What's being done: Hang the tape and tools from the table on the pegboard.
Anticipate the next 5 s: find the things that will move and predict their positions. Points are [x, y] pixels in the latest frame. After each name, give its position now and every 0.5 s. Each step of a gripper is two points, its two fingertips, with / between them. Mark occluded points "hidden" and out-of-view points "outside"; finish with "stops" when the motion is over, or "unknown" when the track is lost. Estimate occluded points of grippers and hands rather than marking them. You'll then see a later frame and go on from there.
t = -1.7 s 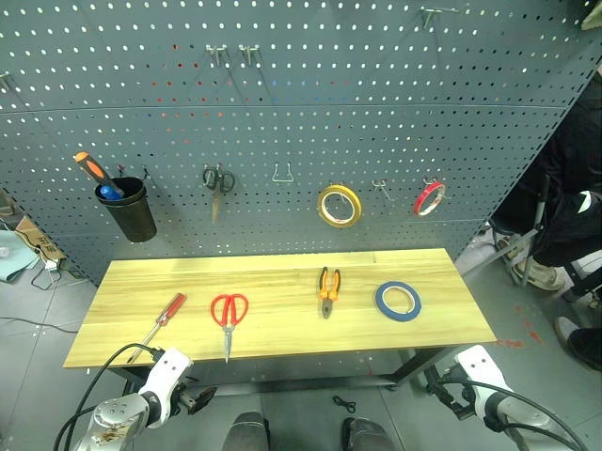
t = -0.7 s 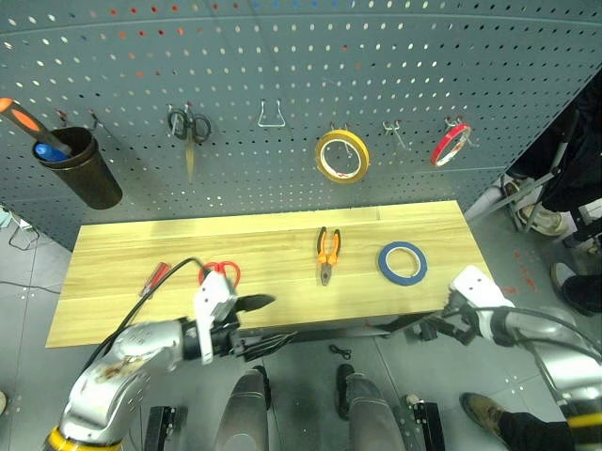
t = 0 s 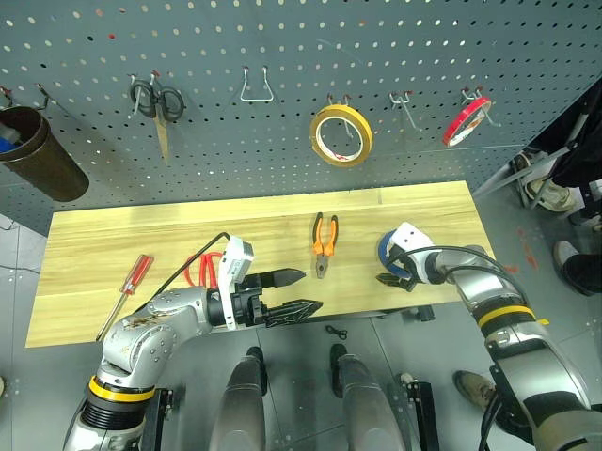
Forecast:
blue tape roll: [402, 253] [416, 241] [441, 199] [420, 171] [399, 143] [394, 135] [405, 139] [401, 139] [399, 139] [408, 140] [413, 143]
orange-handled pliers: [324, 243] [321, 242] [319, 242] [317, 243] [316, 244] [318, 245] [324, 246] [319, 244] [308, 200] [274, 63] [258, 14]
left gripper: [307, 274]/[323, 303] [311, 263]/[327, 290] [307, 232]/[324, 252] [283, 238]/[299, 256] [259, 245]/[275, 260] [222, 271]/[240, 286] [196, 281]/[217, 295] [194, 279]/[214, 292] [188, 252]/[207, 262] [172, 164]/[186, 164] [160, 120]/[172, 118]
right gripper: [388, 260]/[375, 277] [402, 257]/[400, 268] [419, 226]/[424, 233] [391, 240]/[388, 247] [364, 253]/[351, 261] [330, 238]/[318, 255] [320, 237]/[311, 250] [319, 241]/[307, 248] [312, 208]/[299, 214] [278, 71]/[253, 75] [260, 17]/[233, 17]

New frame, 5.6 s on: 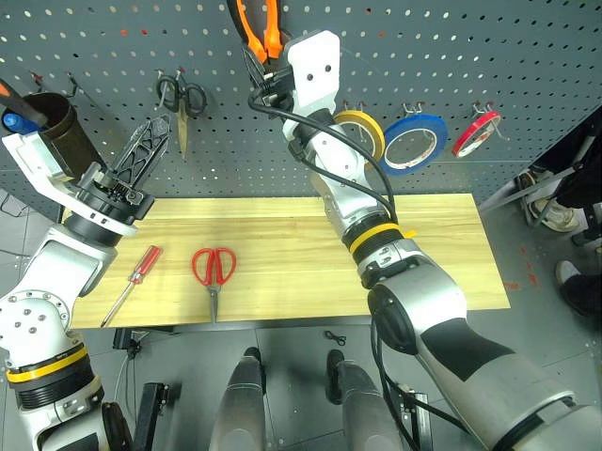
blue tape roll: [413, 144] [414, 145] [416, 145] [403, 141] [402, 133] [399, 126] [394, 124] [399, 128] [406, 133] [408, 138] [403, 139]
orange-handled pliers: [262, 35] [268, 54] [278, 71] [263, 75] [254, 66] [244, 61] [239, 59] [250, 61] [263, 64] [267, 70] [262, 73]
red-handled scissors: [214, 276] [214, 276] [215, 276] [209, 279] [205, 278] [202, 276] [204, 273] [182, 210] [158, 140] [164, 134] [173, 123]
red-handled screwdriver: [134, 282] [134, 282] [135, 283] [131, 287] [126, 286] [122, 287] [119, 288] [122, 287] [127, 285] stops
left gripper: [158, 118]/[169, 116] [157, 118]/[168, 115] [174, 201]/[197, 200] [189, 273]/[219, 270] [186, 298]/[221, 297] [194, 297]/[212, 295] [196, 294]/[207, 291] [180, 239]/[190, 236] [164, 178]/[175, 177] [156, 182]/[199, 178] [135, 220]/[186, 217]
right gripper: [268, 48]/[244, 48] [279, 80]/[256, 80] [313, 124]/[281, 151] [329, 212]/[310, 248] [328, 229]/[315, 268] [326, 225]/[313, 263] [322, 217]/[308, 256] [313, 147]/[293, 195] [305, 75]/[279, 133] [318, 87]/[294, 141] [281, 161]/[261, 211]

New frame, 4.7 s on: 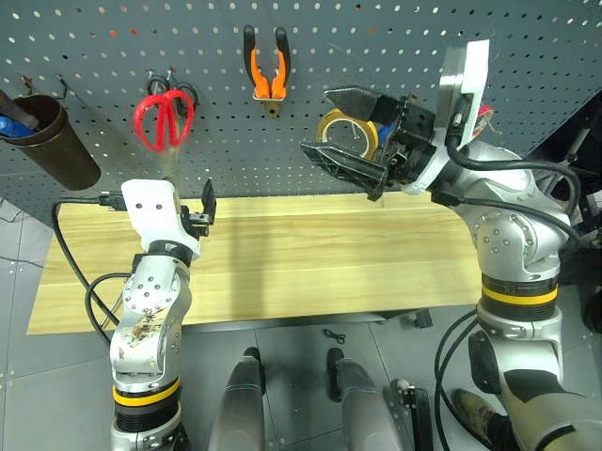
blue tape roll: [409, 140] [399, 138] [410, 125] [406, 119] [421, 127] [429, 143] [424, 152] [422, 153] [420, 152] [431, 158] [398, 183]
orange-handled pliers: [268, 72] [259, 73] [256, 53] [245, 46] [268, 51] [292, 67] [302, 78] [303, 79] [301, 79] [306, 87] [291, 131]
red-handled scissors: [167, 132] [177, 117] [161, 101] [142, 99] [171, 96] [196, 105] [205, 113] [209, 115] [204, 114] [213, 120] [217, 159]
red-handled screwdriver: [130, 286] [129, 287] [123, 279] [126, 288] [132, 193] [86, 45] [58, 28] [55, 60] [80, 88] [89, 97] [114, 142]
left gripper: [153, 184]/[209, 179] [122, 244]/[170, 242] [116, 258]/[156, 267] [133, 263]/[144, 267] [127, 166]/[147, 169] [63, 23]/[89, 24] [31, 0]/[49, 0] [25, 0]/[41, 0] [0, 23]/[31, 0] [191, 167]/[233, 181] [238, 275]/[270, 283]
right gripper: [324, 92]/[300, 144] [252, 207]/[235, 256] [251, 187]/[230, 233] [261, 189]/[243, 235] [264, 124]/[241, 169] [276, 43]/[248, 86] [290, 29]/[260, 70] [296, 28]/[266, 69] [300, 33]/[269, 75] [334, 195]/[309, 228] [390, 258]/[366, 270]

